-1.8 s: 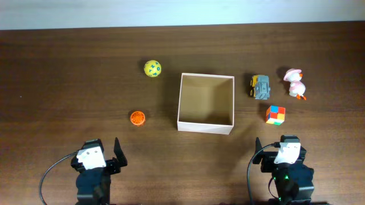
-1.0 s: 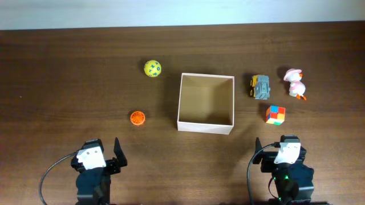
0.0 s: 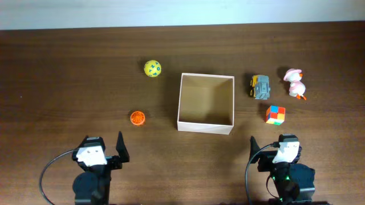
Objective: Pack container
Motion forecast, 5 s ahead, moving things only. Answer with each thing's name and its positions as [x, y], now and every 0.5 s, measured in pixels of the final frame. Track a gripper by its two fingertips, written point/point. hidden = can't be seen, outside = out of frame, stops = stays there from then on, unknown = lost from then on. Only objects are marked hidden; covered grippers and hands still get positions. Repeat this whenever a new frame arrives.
yellow and grey toy truck: [260, 87] [260, 87] [260, 87] [260, 87] [259, 87] [252, 89] [252, 89] [252, 89] [252, 89] [264, 76] [237, 91]
robot's left gripper: [87, 136]/[117, 132] [88, 112]/[119, 109] [85, 84]/[114, 79] stops
robot's right gripper: [252, 138]/[281, 137] [253, 126]/[283, 125] [256, 77]/[286, 79] [252, 92]/[271, 94] [256, 91]/[264, 92] [254, 72]/[261, 72] [253, 74]/[268, 75] [241, 85]/[261, 86] [242, 92]/[256, 93] [253, 74]/[270, 76] [211, 88]/[227, 88]

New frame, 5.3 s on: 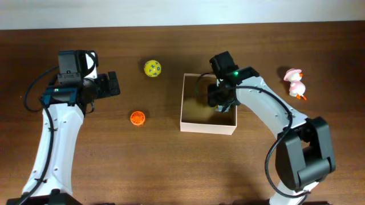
pink and white toy duck: [295, 84] [295, 84] [295, 84] [295, 84] [282, 74] [264, 62] [210, 83] [193, 95] [196, 97] stops
robot's right gripper: [211, 101]/[226, 101] [210, 86]/[233, 83] [291, 62]/[322, 69] [289, 78]/[314, 82] [289, 89]/[296, 90] [279, 68]/[280, 68] [203, 87]/[203, 87] [187, 95]/[200, 94] [232, 74]/[253, 77] [265, 107]/[290, 114] [269, 113]/[285, 119]

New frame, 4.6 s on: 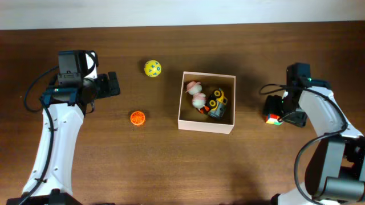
multicoloured puzzle cube: [275, 115] [277, 116] [277, 117] [277, 117] [277, 117] [273, 110] [266, 99] [263, 94] hidden [224, 116] [224, 117]
robot's left gripper: [84, 85]/[114, 80] [84, 85]/[114, 80] [84, 85]/[114, 80] [84, 85]/[114, 80] [84, 85]/[114, 80] [84, 85]/[114, 80] [84, 85]/[114, 80] [84, 85]/[114, 80] [84, 85]/[114, 80] [85, 85]/[114, 80] [100, 61]/[123, 57]
robot's right gripper: [266, 114]/[290, 122] [269, 114]/[283, 119] [262, 99]/[276, 103] [249, 93]/[269, 95] [267, 105]/[288, 111] [267, 114]/[281, 119] [268, 113]/[279, 117] [234, 94]/[246, 95] [213, 110]/[226, 110] [221, 81]/[248, 80] [288, 81]/[317, 95]

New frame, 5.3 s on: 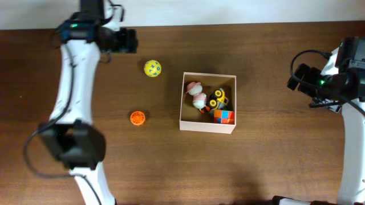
yellow ball with blue marks: [152, 68] [152, 70] [151, 72] [166, 72] [192, 93] [195, 110] [196, 117] [201, 118] stops
robot's left gripper: [114, 41]/[137, 41] [145, 61]/[165, 65] [150, 68]/[154, 69] [160, 58]/[165, 59] [195, 89]/[201, 91] [179, 97]/[202, 107] [121, 67]/[154, 72] [120, 108]/[147, 108] [126, 117]/[148, 118] [129, 116]/[148, 116] [132, 118]/[145, 119]

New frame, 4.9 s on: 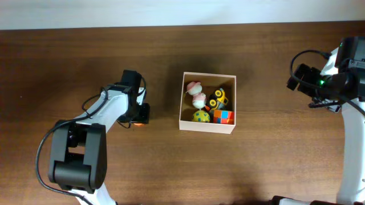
orange lattice disc: [138, 118] [139, 95] hidden [187, 99] stops
robot's left gripper: [132, 118]/[145, 118] [135, 92]/[148, 93] [186, 85]/[200, 91] [182, 83]/[208, 95] [106, 61]/[141, 57] [93, 63]/[127, 56] [93, 63]/[127, 56] [93, 63]/[127, 56] [93, 63]/[127, 56] [93, 63]/[127, 56] [76, 44]/[114, 40]
robot's right gripper: [289, 81]/[317, 96] [289, 81]/[317, 96] [289, 81]/[317, 96] [289, 81]/[317, 96] [289, 81]/[317, 97] [277, 81]/[307, 94] [294, 79]/[335, 82] [262, 131]/[293, 130] [257, 134]/[287, 132] stops

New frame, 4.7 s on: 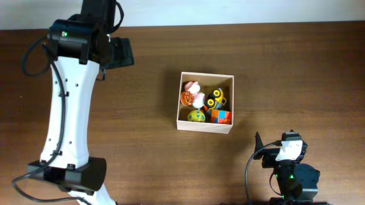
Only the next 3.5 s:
robot's left gripper: [87, 62]/[122, 55] [65, 70]/[104, 69] [71, 131]/[106, 128] [82, 141]/[114, 138] stops

